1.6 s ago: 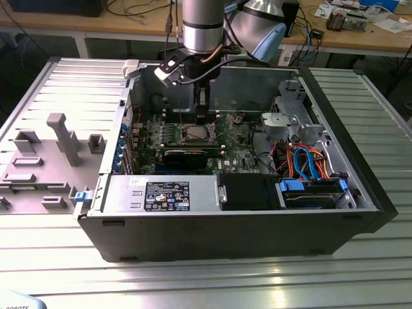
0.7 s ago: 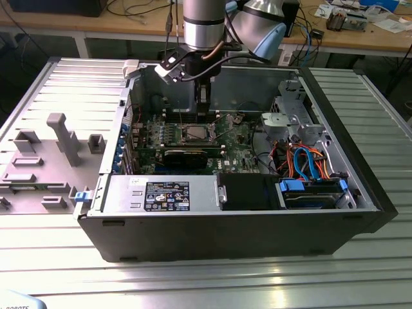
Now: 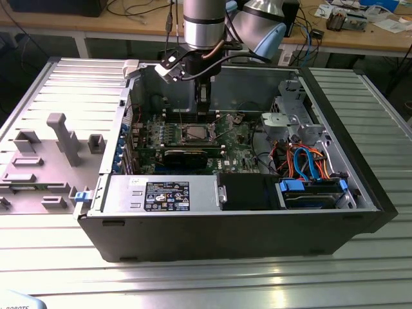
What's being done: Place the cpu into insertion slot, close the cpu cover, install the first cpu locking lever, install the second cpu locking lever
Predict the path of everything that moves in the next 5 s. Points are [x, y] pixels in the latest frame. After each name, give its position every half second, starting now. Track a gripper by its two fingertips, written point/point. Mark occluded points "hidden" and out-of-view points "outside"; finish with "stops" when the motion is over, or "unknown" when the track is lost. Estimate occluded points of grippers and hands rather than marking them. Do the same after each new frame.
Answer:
gripper: [201, 122]/[201, 122] [202, 122]/[202, 122] [202, 122]/[202, 122] [202, 122]/[202, 122] [202, 118]/[202, 117] [203, 116]/[203, 116] [207, 116]/[207, 116] [207, 116]/[207, 116] [207, 116]/[207, 116] [208, 116]/[208, 116] [212, 116]/[212, 116]

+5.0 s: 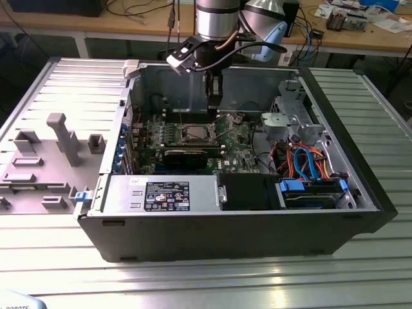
gripper: [212, 116]/[212, 116] [213, 116]/[213, 116] [213, 116]/[213, 116] [213, 116]/[213, 116] [214, 116]/[214, 116] [217, 116]/[217, 116] [221, 116]/[221, 116] [223, 116]/[223, 116] [226, 117]/[226, 116] [228, 117]/[228, 116] [231, 117]/[231, 116]

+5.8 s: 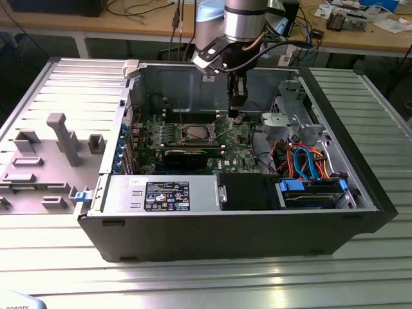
gripper: [232, 117]/[232, 117] [233, 117]/[233, 117] [233, 117]/[233, 117] [233, 117]/[233, 117] [236, 118]/[236, 118] [239, 120]/[239, 120] [240, 121]/[240, 121] [239, 123]/[239, 123] [239, 123]/[238, 123] [232, 121]/[232, 121] [230, 121]/[229, 121]

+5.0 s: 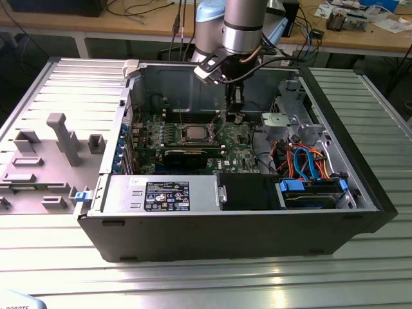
metal CPU socket cover: [218, 124] [217, 124] [216, 123] [214, 123] [214, 123] [213, 123] [212, 123] [210, 123] [203, 126] [200, 129] [198, 132]
gripper: [230, 121]/[229, 121] [228, 121]/[228, 121] [226, 121]/[226, 121] [225, 121]/[224, 121] [222, 121]/[222, 121] [221, 121]/[221, 121] [220, 121]/[220, 121] [219, 121]/[219, 121] [217, 121]/[217, 121] [216, 121]/[216, 121] [213, 121]/[213, 121]

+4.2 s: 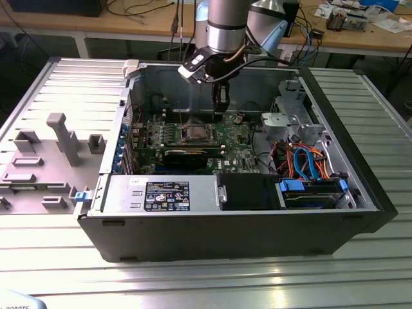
gripper: [217, 121]/[217, 121] [216, 121]/[216, 121] [212, 122]/[212, 122] [208, 124]/[207, 123] [201, 125]/[201, 125] [197, 126]/[197, 126] [195, 127]/[195, 127] [193, 128]/[193, 128] [191, 129]/[191, 129] [189, 130]/[189, 130] [189, 132]/[189, 132]

